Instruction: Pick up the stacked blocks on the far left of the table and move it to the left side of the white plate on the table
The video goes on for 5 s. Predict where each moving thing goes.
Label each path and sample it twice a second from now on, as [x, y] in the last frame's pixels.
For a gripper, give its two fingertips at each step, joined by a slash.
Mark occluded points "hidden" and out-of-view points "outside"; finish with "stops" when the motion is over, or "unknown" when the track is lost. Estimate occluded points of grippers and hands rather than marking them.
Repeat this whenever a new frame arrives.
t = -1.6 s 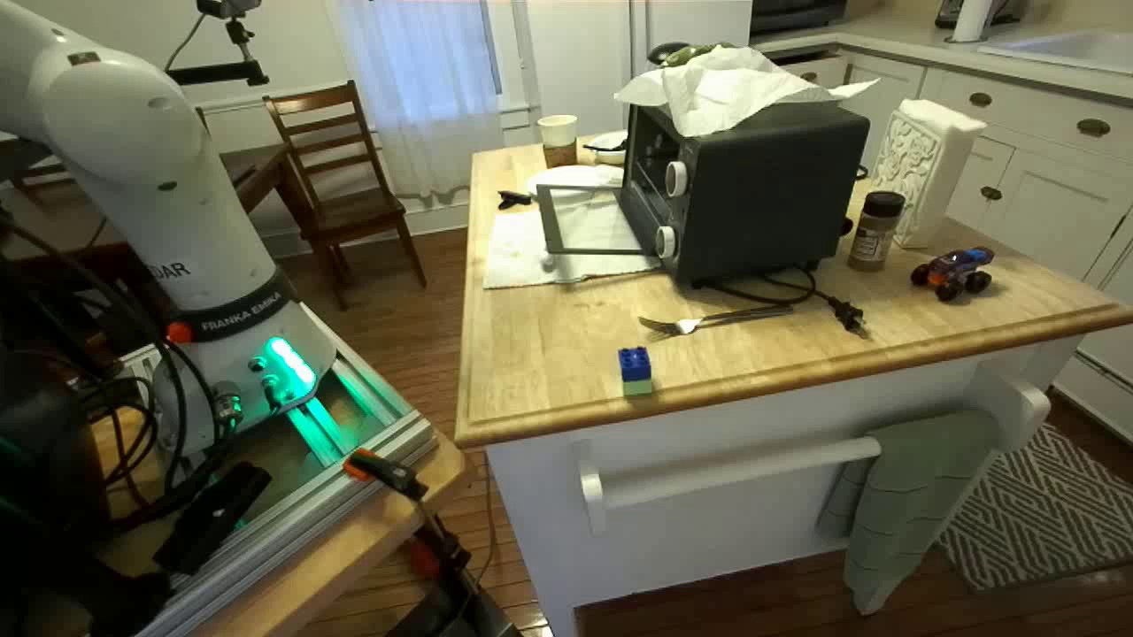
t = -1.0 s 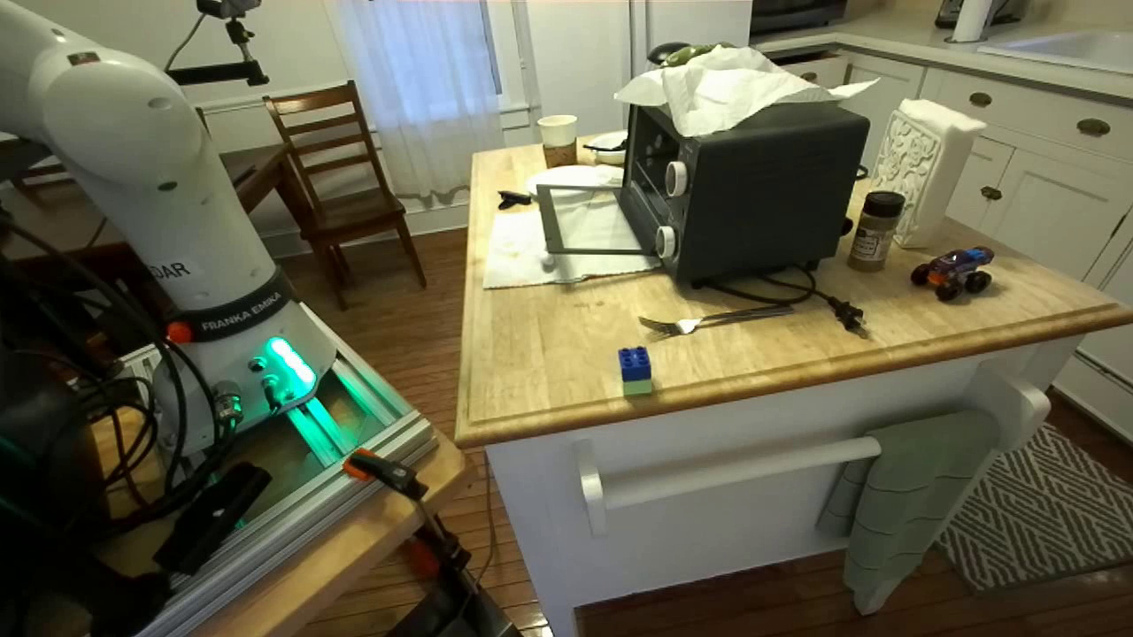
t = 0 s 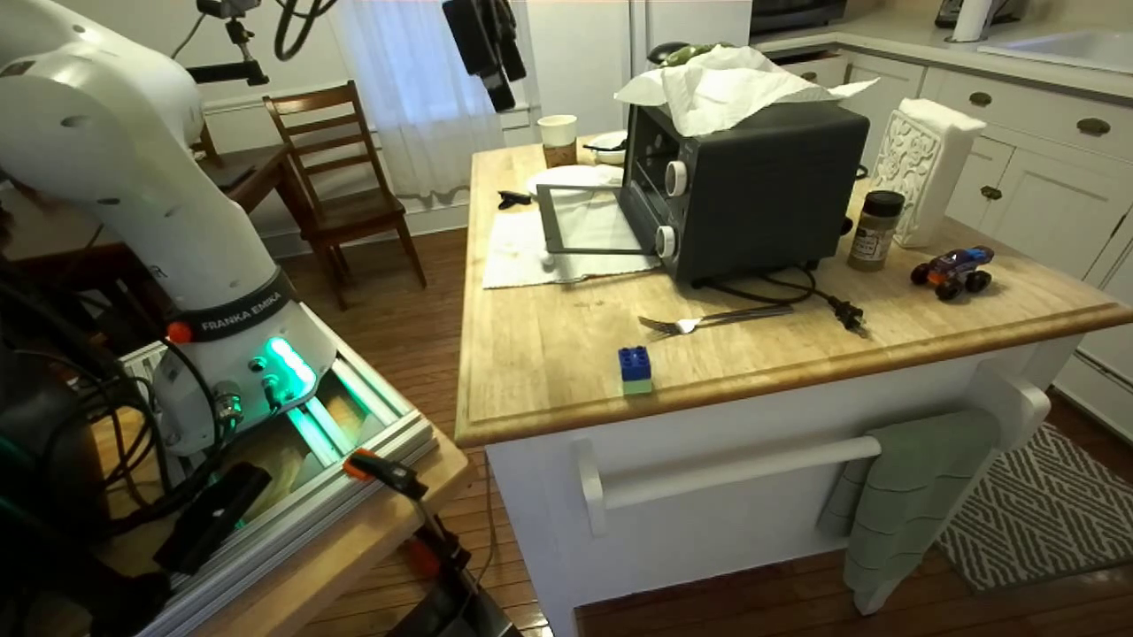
blue and green stacked blocks: [635, 370] [635, 370] [635, 370] [635, 370] [635, 370] [635, 370] [635, 370] [635, 370] [630, 367] [612, 329] [577, 237]
gripper: [508, 111]/[520, 83] [544, 243]/[563, 196] [550, 278]/[570, 229] [587, 290]/[599, 245] [603, 353]/[611, 309] [609, 376]/[614, 333] [620, 372]/[623, 335] [633, 381]/[635, 348] [625, 381]/[626, 362] [615, 343]/[618, 323] [572, 247]/[571, 227]

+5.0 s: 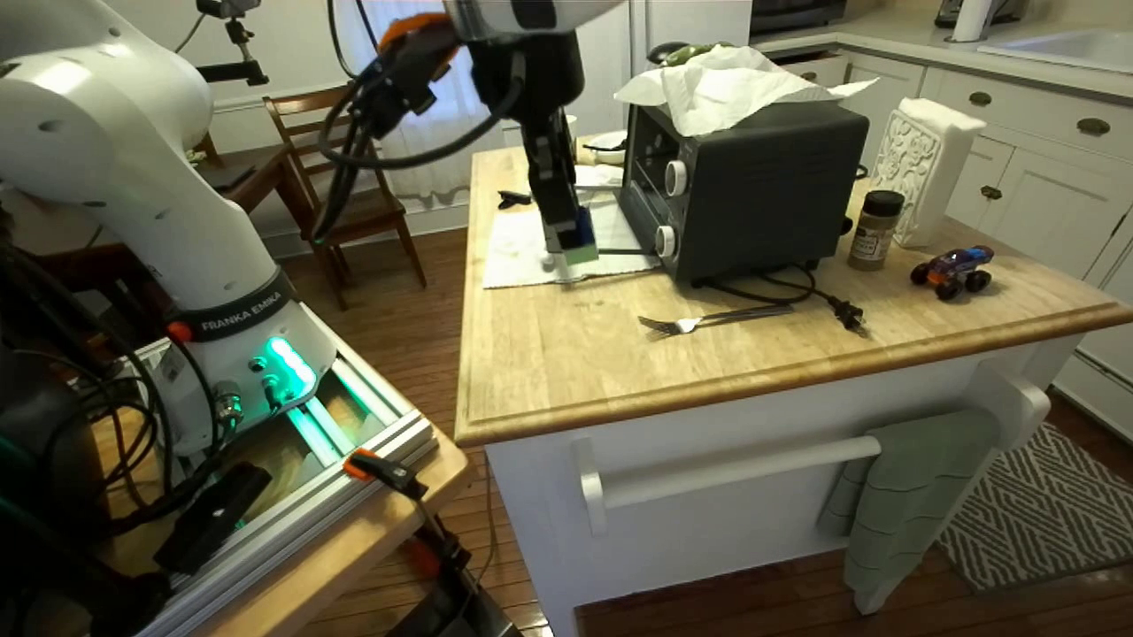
blue and green stacked blocks: [577, 237] [554, 164] [531, 91] [518, 68] [489, 52] [469, 67] [469, 87] [471, 94] [474, 102] [484, 126] [498, 138]
gripper: [572, 247]/[571, 227] [533, 138]/[525, 124] [524, 81]/[513, 70] [525, 77]/[512, 69] [489, 38]/[473, 41] [476, 58]/[458, 65] [478, 83]/[461, 89] [478, 83]/[461, 89] [481, 94]/[465, 101] [494, 120]/[479, 125] [505, 132]/[491, 137]

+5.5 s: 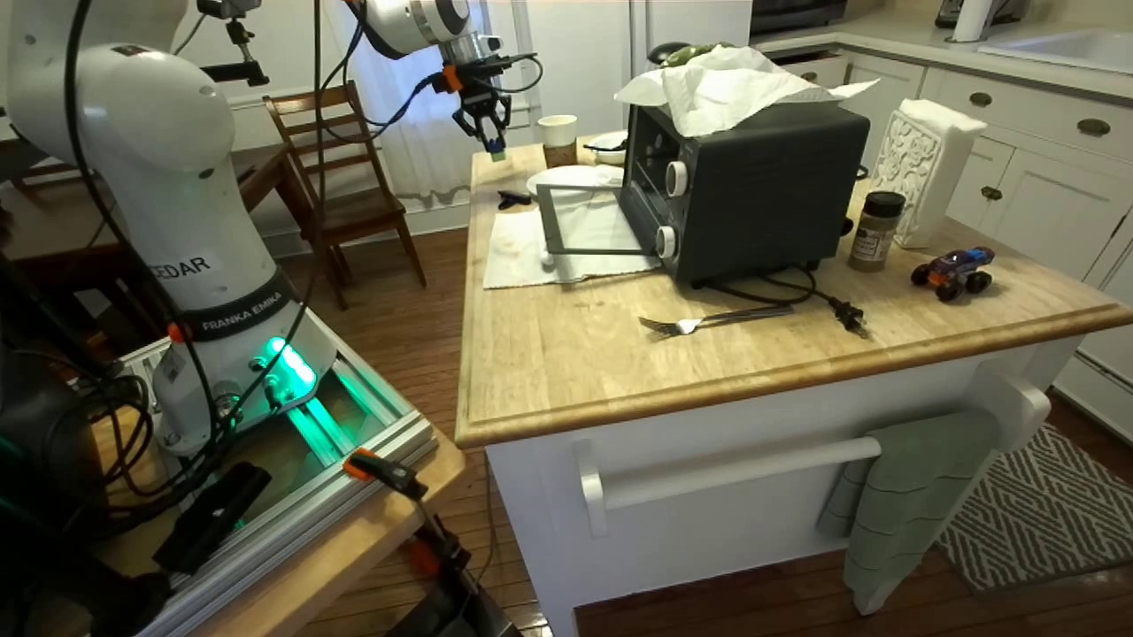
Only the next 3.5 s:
blue and green stacked blocks: [498, 150] [503, 159] [509, 166] [512, 159] [513, 164] stops
gripper: [504, 145]/[490, 150] [510, 154]/[497, 158] [516, 161]/[499, 166] [518, 149]/[484, 157] [520, 155]/[485, 160] [522, 154]/[487, 159] [522, 121]/[483, 124] [516, 113]/[473, 120]

